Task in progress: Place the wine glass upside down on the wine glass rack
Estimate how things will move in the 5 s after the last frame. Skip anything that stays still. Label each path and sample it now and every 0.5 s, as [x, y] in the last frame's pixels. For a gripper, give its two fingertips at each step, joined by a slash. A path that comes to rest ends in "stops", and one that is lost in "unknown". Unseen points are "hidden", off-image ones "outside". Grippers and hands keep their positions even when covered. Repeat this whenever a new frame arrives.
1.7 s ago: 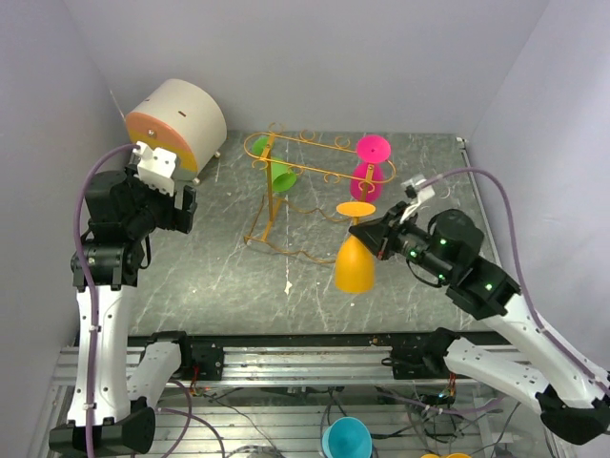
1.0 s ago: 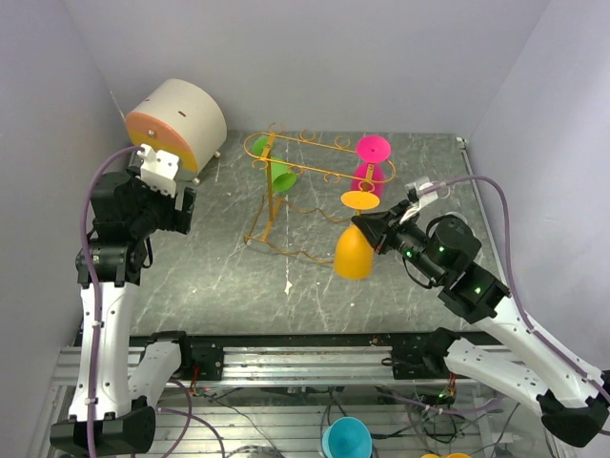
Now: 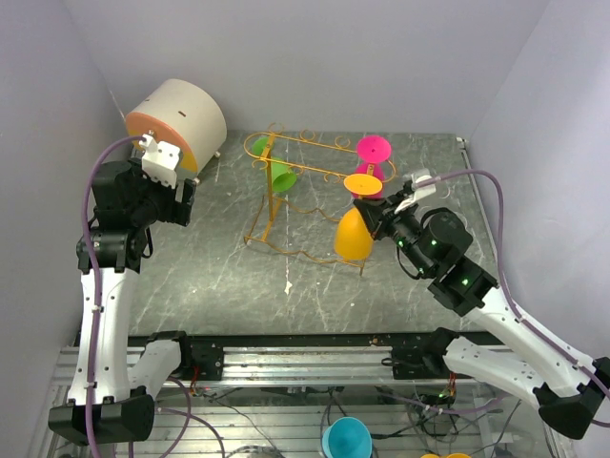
green plastic wine glass: [276, 168] [276, 168] [276, 168] [276, 168] [276, 168] [276, 168] [276, 168] [274, 169] [263, 155] [249, 136] [233, 123]
robot's left gripper: [158, 185]/[192, 198] [159, 184]/[192, 197] [168, 181]/[199, 192] [188, 173]/[215, 181] [225, 141]/[247, 152] [245, 128]/[263, 139] [259, 137]/[273, 148] [262, 139]/[273, 148] [271, 143]/[271, 143] [251, 119]/[251, 119] [213, 84]/[213, 84]
robot's right gripper: [358, 198]/[360, 198] [363, 201]/[365, 200] [370, 197]/[372, 197] [366, 197]/[382, 194] [362, 207]/[396, 199] [368, 206]/[402, 195] [386, 203]/[420, 193] [377, 202]/[412, 192] [379, 198]/[414, 189] [372, 200]/[405, 185] [345, 210]/[369, 181]

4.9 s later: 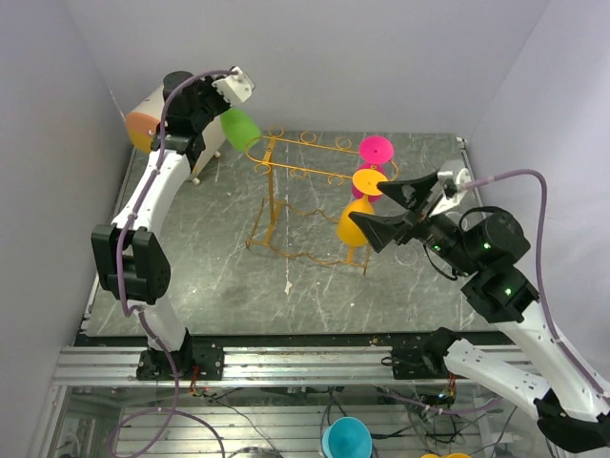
green plastic wine glass: [234, 121] [221, 142] [225, 174] [238, 199] [240, 205] [239, 204] [238, 205] [244, 202] [276, 208] [318, 224] [332, 227]
robot's left gripper: [217, 84]/[217, 84] [192, 82]/[192, 82] [214, 139]/[214, 139] [228, 153]/[228, 153] [230, 161]/[230, 161] [229, 160]/[229, 160] [229, 160]/[229, 160] [220, 144]/[236, 184] [193, 148]/[222, 192] [188, 173]/[220, 198] [189, 178]/[220, 201]
robot's right gripper: [351, 211]/[377, 183] [309, 205]/[328, 173] [275, 192]/[284, 163] [232, 186]/[236, 169] [218, 181]/[221, 173] [218, 181]/[219, 179] [218, 181]/[219, 179] [224, 177]/[225, 176] [260, 172]/[261, 171] [329, 196]/[331, 195] [333, 198]/[335, 197]

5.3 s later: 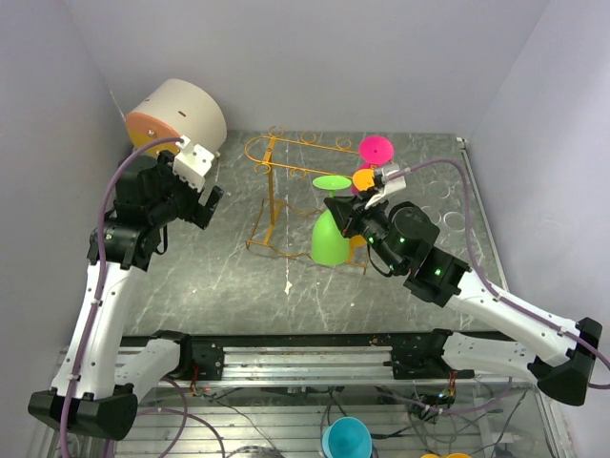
green plastic wine glass: [331, 227] [332, 223] [330, 221] [330, 218] [330, 213] [330, 208] stops
robot's left gripper: [184, 178]/[215, 200] [181, 178]/[213, 201] [181, 178]/[212, 201] [181, 179]/[213, 201] [178, 182]/[210, 203] [164, 199]/[199, 214] [168, 202]/[203, 214] [179, 198]/[211, 211] stops
robot's right gripper: [329, 198]/[330, 197] [332, 194]/[334, 194] [333, 193]/[335, 193] [327, 194]/[336, 192] [322, 201]/[345, 196] [342, 235]/[365, 219] [420, 217]/[447, 229] [489, 194]/[507, 210] [456, 179]/[467, 185] [445, 186]/[454, 192] [443, 192]/[452, 197]

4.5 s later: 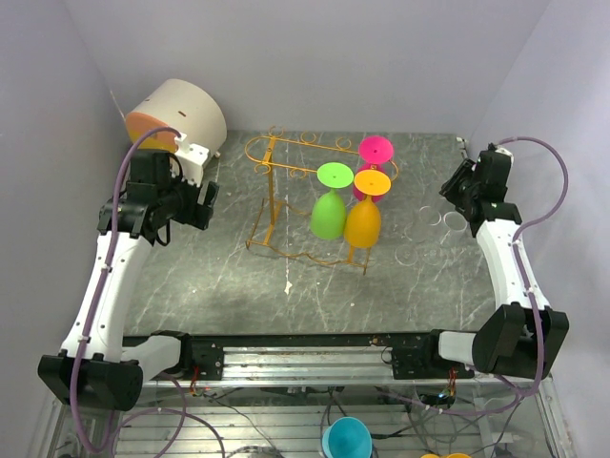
clear champagne flute: [419, 208] [422, 208] [424, 209] [425, 209] [425, 209] [424, 209] [419, 209] [433, 186] [451, 154] [458, 117] [411, 95]
robot's left gripper: [181, 200]/[211, 212] [181, 202]/[211, 214] [184, 203]/[214, 217] [187, 204]/[217, 219] [189, 205]/[219, 220] [194, 205]/[223, 222] [192, 204]/[221, 221] [189, 203]/[219, 220] [164, 165]/[204, 175] [229, 147]/[259, 143] [276, 116]/[287, 93]
robot's right gripper: [445, 186]/[454, 192] [443, 192]/[452, 197] [446, 193]/[449, 194] [450, 193]/[453, 194] [443, 191]/[445, 192] [430, 197]/[437, 198] [428, 200]/[430, 200] [442, 186]/[445, 186] [467, 154]/[470, 155] [484, 123]/[487, 124] [434, 103]/[437, 104]

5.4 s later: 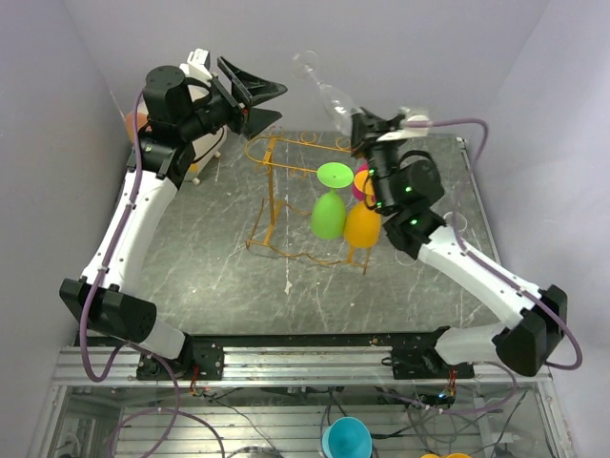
clear champagne flute: [331, 97] [304, 102] [275, 114] [268, 116] [263, 117] [243, 114] [203, 109] [202, 109] [235, 116] [265, 145] [269, 154]
robot's left gripper: [281, 114]/[286, 88] [263, 108]/[268, 81] [258, 104]/[263, 80] [256, 104]/[259, 86] [254, 94]/[254, 93] [246, 84]/[246, 84] [205, 82]/[205, 82] [210, 85]/[210, 86] [243, 100]/[243, 100] [272, 132]/[272, 132] [274, 143]/[274, 144]
robot's right gripper: [356, 107]/[359, 106] [327, 113]/[330, 113] [299, 122]/[302, 121] [293, 122]/[296, 121] [284, 126]/[287, 125] [254, 147]/[285, 135] [271, 152]/[309, 134] [310, 136]/[354, 128] [375, 148]/[419, 151] [379, 156]/[422, 160] [381, 158]/[423, 163]

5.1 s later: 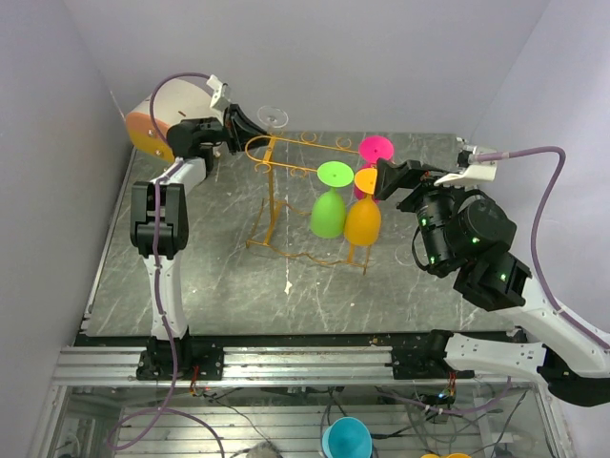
clear champagne flute: [270, 156] [275, 154] [276, 157] [276, 160] [274, 166] stops
robot's left gripper: [275, 142]/[275, 142] [281, 139]/[281, 140] [282, 143]/[282, 144] [281, 146]/[281, 146] [280, 152]/[280, 153] [279, 150]/[278, 157] [278, 149]/[277, 159] [270, 151]/[268, 164] [263, 148]/[260, 171] [243, 152]/[242, 175] [222, 156]/[223, 177]
robot's right gripper: [382, 158]/[424, 163] [381, 159]/[424, 164] [381, 161]/[423, 166] [378, 163]/[420, 168] [420, 150]/[460, 167] [427, 156]/[464, 175] [435, 179]/[464, 195] [434, 204]/[453, 214] [434, 213]/[453, 223] [431, 218]/[448, 226] [430, 219]/[446, 226]

